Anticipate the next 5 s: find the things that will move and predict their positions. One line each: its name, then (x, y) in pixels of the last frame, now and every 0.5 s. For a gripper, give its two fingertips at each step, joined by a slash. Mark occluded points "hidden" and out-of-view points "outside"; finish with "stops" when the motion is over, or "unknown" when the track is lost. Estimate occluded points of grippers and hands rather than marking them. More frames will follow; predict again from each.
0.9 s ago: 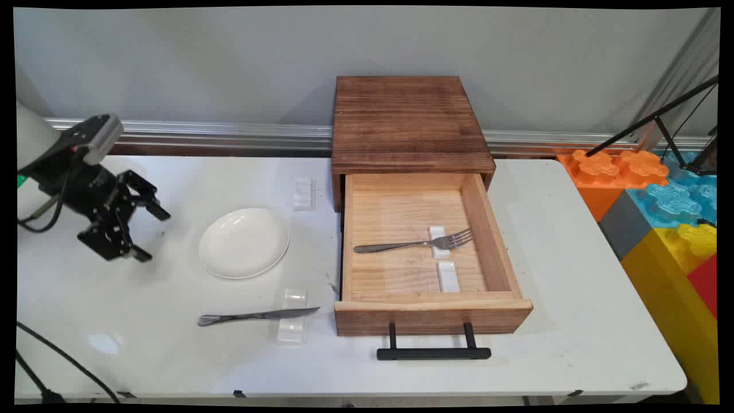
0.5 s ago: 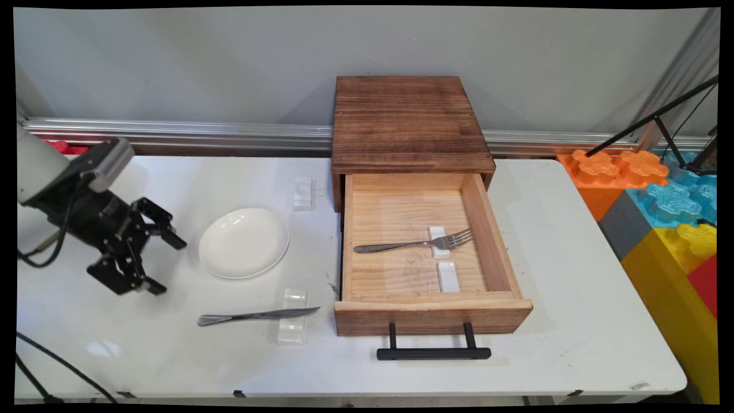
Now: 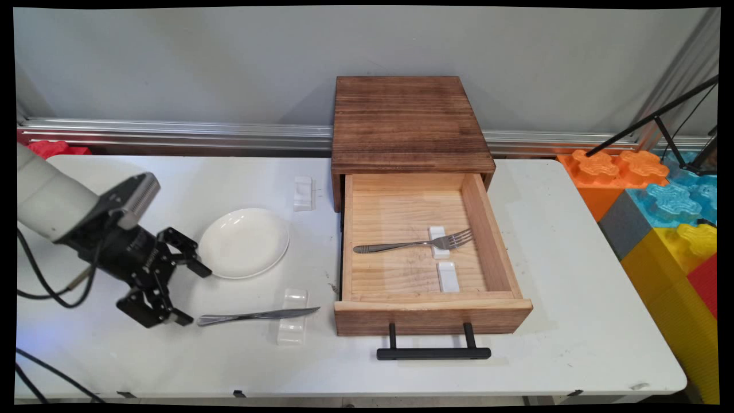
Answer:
silver table knife: (258, 315) (258, 315) (258, 315) (258, 315) (258, 317) (257, 320) (257, 321) (253, 313) (238, 294) (246, 267) (264, 238)
black two-finger gripper: (209, 274)/(190, 321) (227, 284)/(210, 331) (240, 290)/(225, 337) (247, 292)/(233, 339) (251, 299)/(240, 336) (252, 311)/(246, 329) (252, 317)/(249, 326) (250, 309)/(245, 318) (233, 289)/(228, 299) (241, 262)/(235, 273) (258, 234)/(253, 245)

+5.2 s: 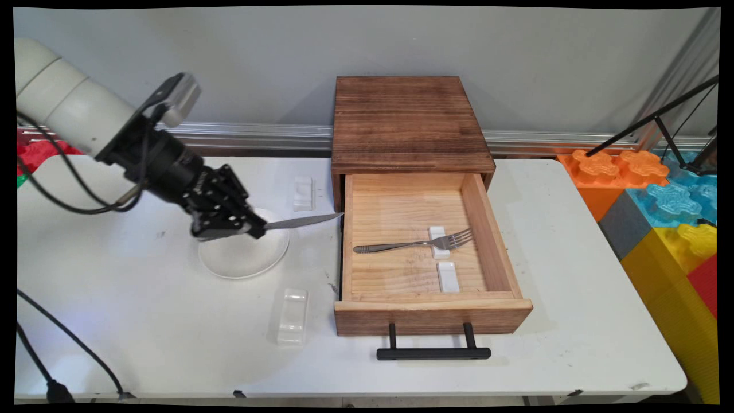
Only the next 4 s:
silver table knife: (271, 226) (332, 218) (382, 222) (413, 237) (422, 253) (424, 264) (423, 271) (421, 277) (421, 281)
black two-finger gripper: (265, 223)/(260, 234) (325, 216)/(321, 227) (376, 220)/(372, 231) (407, 235)/(404, 245) (418, 250)/(416, 260) (420, 260)/(418, 270) (419, 267)/(417, 277) (417, 272)/(415, 283) (412, 264)/(414, 291)

